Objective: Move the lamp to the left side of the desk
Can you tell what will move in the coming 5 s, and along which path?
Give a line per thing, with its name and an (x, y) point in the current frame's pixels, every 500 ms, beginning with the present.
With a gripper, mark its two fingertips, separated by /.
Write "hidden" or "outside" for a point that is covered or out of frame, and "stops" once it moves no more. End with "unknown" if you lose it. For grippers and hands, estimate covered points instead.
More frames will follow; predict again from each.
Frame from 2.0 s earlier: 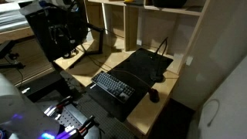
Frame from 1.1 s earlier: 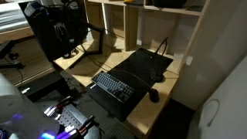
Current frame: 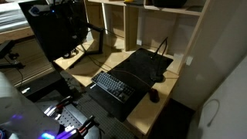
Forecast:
black robot gripper: (71, 35)/(75, 39) (74, 33)/(77, 38) (76, 31)/(78, 37) (76, 31)/(78, 37) (76, 31)/(78, 37) (77, 29)/(79, 34) (89, 25)/(93, 30) (100, 28)/(105, 34) (114, 31)/(120, 39) (123, 28)/(133, 33) (135, 19)/(147, 22)

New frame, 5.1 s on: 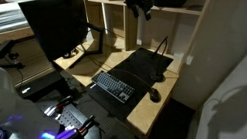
black gooseneck lamp: (159, 61) (159, 61) (159, 61) (159, 61) (159, 61) (158, 61) (158, 61) (156, 59) (147, 48) (132, 31) (125, 32)
black robot gripper: (137, 17)/(149, 20) (143, 20)/(157, 20) (157, 33)/(174, 32) (155, 37)/(172, 38) (156, 42)/(171, 43) (159, 42)/(168, 44) (162, 40)/(168, 42) (163, 36)/(166, 37) (153, 20)/(155, 21) (137, 3)/(139, 4) (126, 6)/(129, 7)

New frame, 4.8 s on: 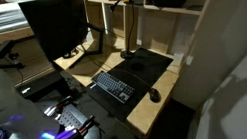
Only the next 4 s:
black gooseneck lamp: (124, 29) (124, 35) (106, 32) (108, 35) (109, 37) (111, 39) stops
black robot gripper: (129, 2)/(132, 3) (122, 10)/(124, 11) (109, 10)/(112, 10) (110, 12)/(112, 13) (110, 15)/(113, 16) (110, 18)/(114, 19) (107, 17)/(117, 19) (105, 11)/(117, 14) (107, 1)/(119, 5)

